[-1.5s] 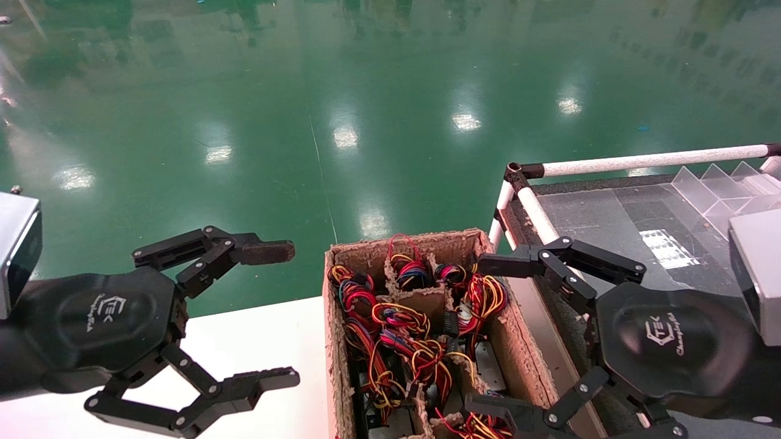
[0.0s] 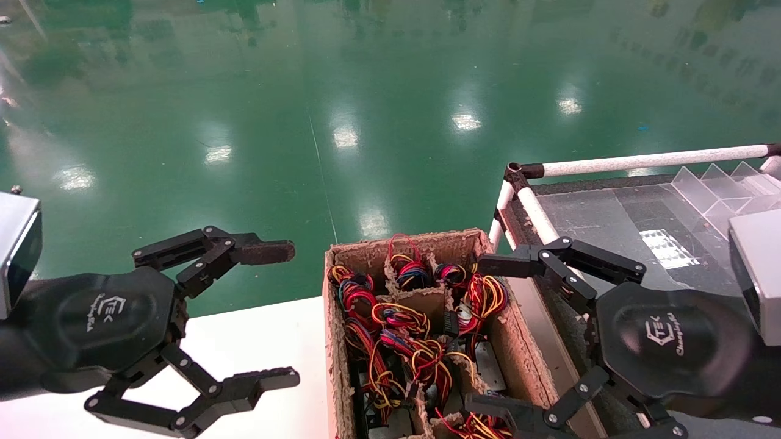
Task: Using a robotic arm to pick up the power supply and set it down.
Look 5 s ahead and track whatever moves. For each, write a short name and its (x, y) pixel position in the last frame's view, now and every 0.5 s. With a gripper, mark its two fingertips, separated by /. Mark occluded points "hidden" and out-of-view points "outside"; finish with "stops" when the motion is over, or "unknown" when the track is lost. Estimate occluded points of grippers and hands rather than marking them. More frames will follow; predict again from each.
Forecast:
robot's left gripper: (293, 378)/(295, 249) (293, 378)/(295, 249) (293, 378)/(295, 249) (293, 378)/(295, 249) (297, 372)/(298, 252) (310, 347)/(310, 268) (319, 319)/(318, 290) (320, 307)/(319, 301) (319, 312)/(319, 296) (315, 335)/(314, 277) (302, 364)/(303, 257)
robot's right gripper: (471, 400)/(477, 290) (471, 400)/(477, 290) (471, 400)/(477, 290) (471, 400)/(477, 290) (471, 400)/(477, 290) (471, 400)/(477, 290) (478, 385)/(486, 283) (506, 336)/(521, 275) (509, 328)/(525, 282) (490, 322)/(503, 282) (479, 317)/(486, 293)

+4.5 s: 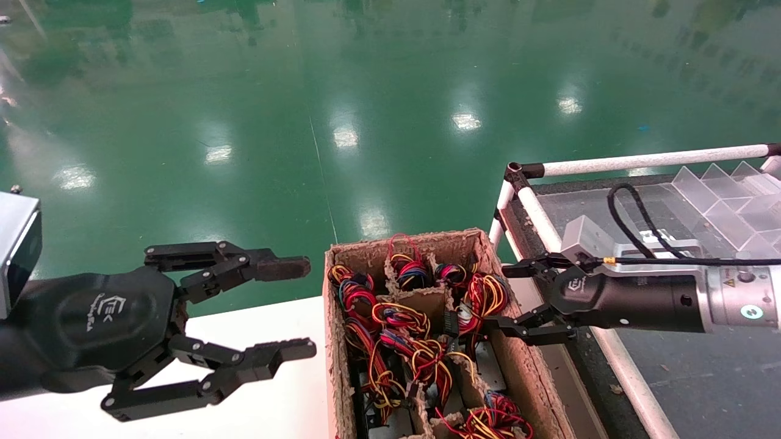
grey power supply with coloured cables: (482, 346) (482, 346) (480, 346) (478, 315) (495, 205) (591, 151) (646, 155) (600, 152) (570, 159) (562, 164) (560, 164)
robot's left gripper: (315, 335)/(314, 277) (302, 364)/(303, 257) (293, 377)/(295, 249) stops
robot's right gripper: (490, 322)/(503, 282) (479, 317)/(486, 293) (473, 303)/(475, 295) (478, 242)/(480, 237) (531, 123)/(533, 118) (627, 67)/(632, 61) (678, 77)/(684, 73) (631, 82)/(636, 78) (584, 90)/(589, 85) (570, 91)/(574, 87) (574, 99)/(580, 93)

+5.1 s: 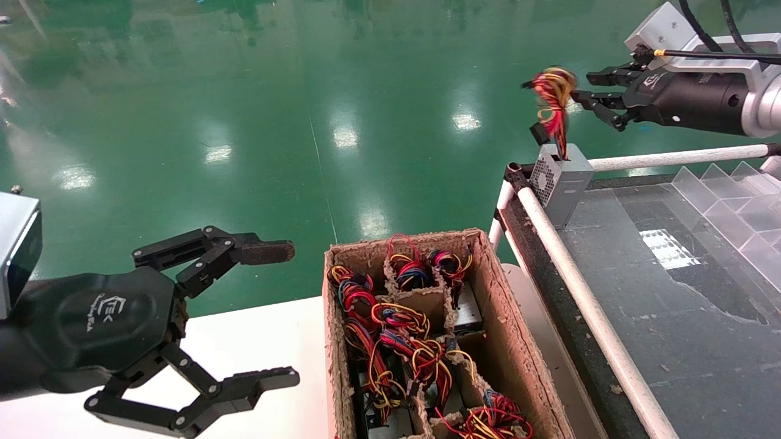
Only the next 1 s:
robot's right gripper: (576, 100)/(584, 92) (577, 93)/(599, 72) (550, 107)/(584, 73)

